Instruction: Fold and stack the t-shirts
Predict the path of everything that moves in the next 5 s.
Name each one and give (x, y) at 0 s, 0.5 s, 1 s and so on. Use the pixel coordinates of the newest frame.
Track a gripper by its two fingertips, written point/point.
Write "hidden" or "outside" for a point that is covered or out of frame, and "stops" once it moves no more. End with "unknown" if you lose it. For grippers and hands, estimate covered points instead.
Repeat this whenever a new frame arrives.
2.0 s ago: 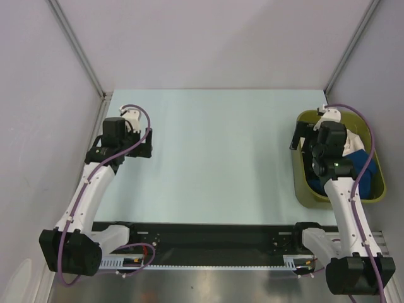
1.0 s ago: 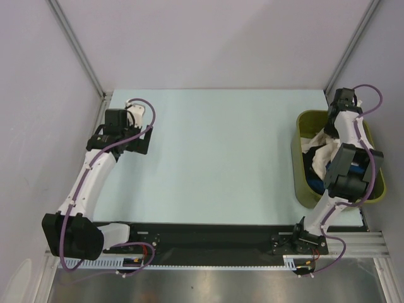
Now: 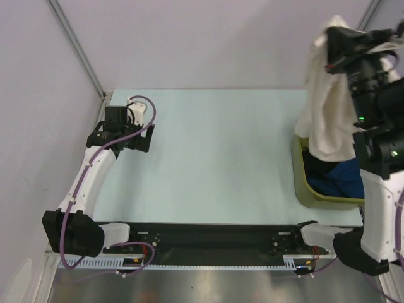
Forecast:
cream t-shirt: (335, 98) (272, 117) (219, 136) (208, 140) (208, 140) (208, 140) (205, 137) (200, 130) (200, 126) (201, 121) (207, 95)
robot's left gripper: (127, 138)/(148, 144) (116, 136)/(139, 142) (131, 137)/(150, 145) (180, 132)/(194, 145) (225, 136)/(233, 146) (226, 140)/(226, 140) (194, 105)/(194, 105) (142, 84)/(142, 84) (86, 72)/(86, 72) (119, 73)/(119, 73) (112, 42)/(112, 42)
robot's right gripper: (326, 23)/(326, 23) (210, 93)/(210, 93) (243, 106)/(243, 106) (256, 115)/(271, 119) (255, 144)/(269, 149) (245, 152)/(258, 156) (230, 151)/(235, 153) (243, 124)/(243, 124) (257, 113)/(257, 113) (260, 87)/(260, 87) (273, 42)/(273, 42)

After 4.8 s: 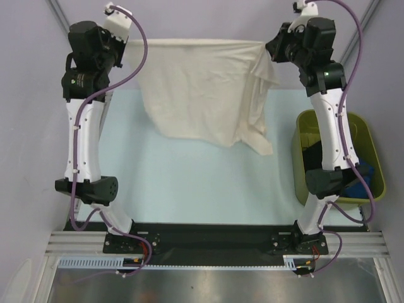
cream t-shirt: (203, 90) (211, 102) (199, 137) (198, 137) (196, 137) (195, 137) (194, 137) (194, 138) (196, 137) (201, 135) (195, 105)
robot's left gripper: (115, 44)/(115, 44) (119, 94)/(119, 94) (119, 156)/(119, 156) (110, 159)/(110, 159) (112, 156)/(112, 156) (110, 152)/(110, 152) (115, 152)/(115, 152) (117, 155)/(117, 155) (117, 155)/(117, 155) (113, 155)/(113, 155) (94, 72)/(94, 72)
robot's right gripper: (269, 45)/(269, 45) (245, 105)/(245, 105) (225, 162)/(237, 156) (259, 165)/(271, 168) (260, 165)/(260, 165) (257, 136)/(257, 136) (252, 134)/(263, 135) (248, 175)/(261, 176) (252, 184)/(252, 184) (268, 157)/(268, 157) (280, 61)/(280, 61)

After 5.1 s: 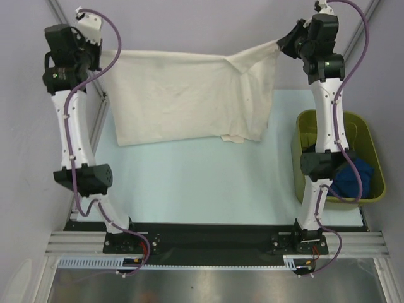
cream t-shirt: (193, 95) (199, 51) (199, 117) (198, 151) (194, 151) (193, 145) (193, 142) (193, 142) (193, 142) (195, 148) (199, 165)
robot's left gripper: (97, 54)/(97, 54) (80, 14)/(80, 14) (114, 113)/(114, 113) (121, 189)/(121, 189) (116, 176)/(116, 176) (120, 152)/(120, 152) (114, 144)/(125, 148) (124, 163)/(133, 172) (128, 160)/(134, 166) (124, 166)/(124, 166) (121, 183)/(126, 191)
robot's right gripper: (281, 41)/(281, 41) outside (288, 116)/(288, 116) (267, 198)/(267, 198) (264, 175)/(264, 175) (250, 131)/(250, 131) (249, 123)/(258, 123) (263, 159)/(273, 161) (264, 166)/(267, 167) (271, 171)/(271, 171) (271, 194)/(276, 197)

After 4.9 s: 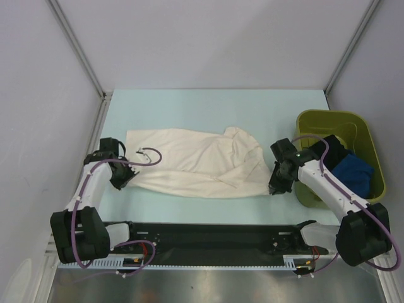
robot's left gripper: (123, 184)/(124, 186) (112, 143)/(127, 153) (120, 124)/(136, 126) (123, 133)/(137, 133) (134, 134)/(134, 134) (124, 121)/(124, 121) (122, 139)/(122, 139) (120, 151)/(120, 151) (112, 147)/(120, 152) (124, 147)/(131, 153) (125, 153)/(129, 158)
robot's right gripper: (272, 193)/(272, 193) (259, 144)/(267, 146) (230, 115)/(239, 115) (227, 129)/(234, 128) (233, 128)/(233, 128) (249, 109)/(249, 109) (257, 133)/(257, 133) (261, 159)/(261, 159) (262, 156)/(266, 157) (252, 149)/(257, 150) (252, 152)/(256, 153)

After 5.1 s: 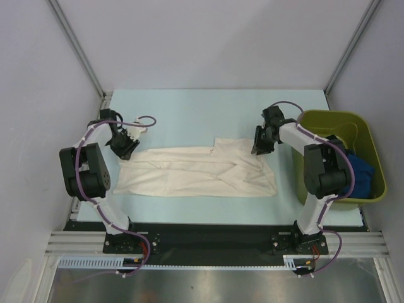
cream t-shirt: (201, 171) (201, 171) (201, 170) (201, 170) (201, 170) (199, 168) (197, 156) (196, 169) stops
robot's left gripper: (125, 154)/(129, 159) (123, 151)/(124, 152) (122, 148)/(122, 148) (122, 151)/(128, 157) (122, 157)/(123, 158) (120, 148)/(120, 148) (122, 120)/(122, 120) (119, 142)/(119, 142) (119, 152)/(119, 152) (114, 145)/(121, 155) (115, 138)/(127, 144)
robot's right gripper: (253, 152)/(257, 153) (254, 155)/(254, 155) (257, 139)/(257, 139) (258, 139)/(258, 139) (258, 141)/(258, 141) (260, 134)/(260, 134) (260, 109)/(260, 109) (263, 144)/(263, 144) (262, 161)/(262, 161) (258, 163)/(268, 167) (256, 137)/(264, 139)

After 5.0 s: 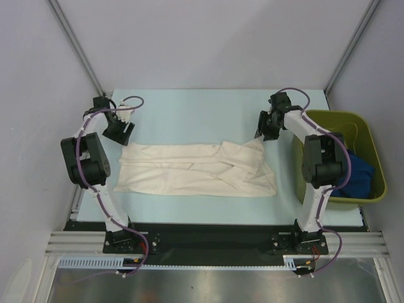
cream t-shirt: (198, 170) (198, 169) (198, 164) (198, 163) (198, 163) (198, 163) (196, 164) (196, 165) (196, 165) (196, 165) (198, 159)
robot's left gripper: (115, 138)/(127, 144) (128, 147)/(128, 147) (121, 146)/(121, 146) (110, 134)/(125, 138) (119, 169)/(130, 177) (123, 182)/(130, 194) (123, 189)/(123, 189) (123, 175)/(130, 191) (106, 144)/(120, 149) (108, 148)/(123, 150) (126, 159)/(126, 159)
robot's right gripper: (256, 137)/(264, 139) (261, 142)/(261, 142) (266, 137)/(266, 137) (262, 127)/(270, 130) (261, 153)/(270, 155) (268, 190)/(276, 193) (278, 190)/(278, 190) (275, 185)/(278, 186) (261, 133)/(269, 136) (257, 138)/(261, 140) (249, 118)/(249, 118)

